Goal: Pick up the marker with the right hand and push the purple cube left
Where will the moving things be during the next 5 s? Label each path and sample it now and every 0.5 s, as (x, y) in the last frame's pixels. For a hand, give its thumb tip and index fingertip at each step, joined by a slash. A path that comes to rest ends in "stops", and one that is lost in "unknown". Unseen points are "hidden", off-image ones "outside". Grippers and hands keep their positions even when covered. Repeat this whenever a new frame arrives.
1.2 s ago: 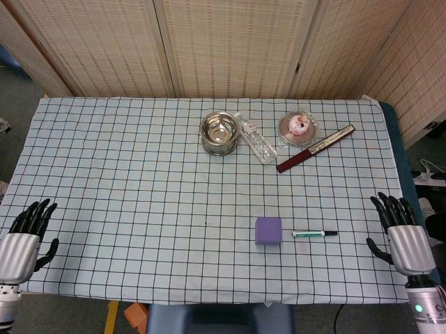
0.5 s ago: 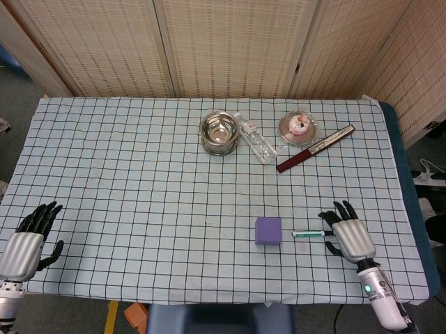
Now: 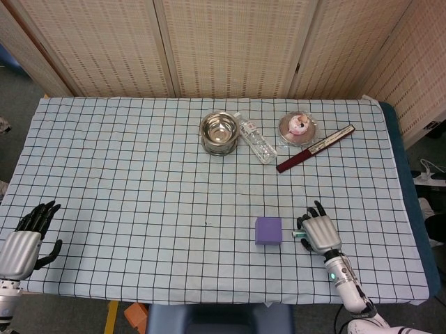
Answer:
purple cube: (268, 231) (268, 231) (268, 231) (268, 231) (262, 231) (235, 230) (208, 230) (184, 233) (161, 233) (142, 235) (133, 237)
green and white marker with black cap: (315, 234) (317, 236) (318, 236) (315, 233) (298, 231) (270, 228) (243, 226) (218, 228) (195, 226) (177, 228) (191, 224)
right robot hand: (302, 239)/(299, 226) (305, 239)/(303, 231) (307, 239)/(305, 231) (304, 237)/(302, 227) (286, 236)/(284, 227) (259, 234)/(256, 225) (232, 233)/(228, 223) (208, 235)/(203, 225) (185, 234)/(180, 224) (167, 236)/(162, 225) (180, 232)/(174, 221)

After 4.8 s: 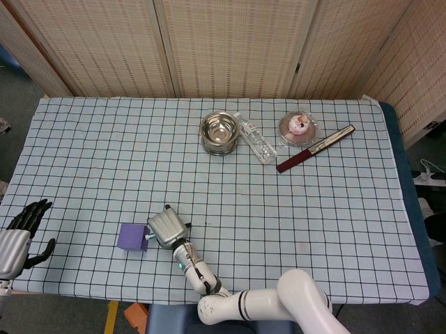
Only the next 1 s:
green and white marker with black cap: (169, 231) (224, 214) (293, 231)
left robot hand: (53, 239)/(52, 203) (56, 241)/(56, 205) (62, 243)/(63, 207)
right robot hand: (157, 238)/(153, 228) (213, 222)/(207, 211) (282, 236)/(279, 226)

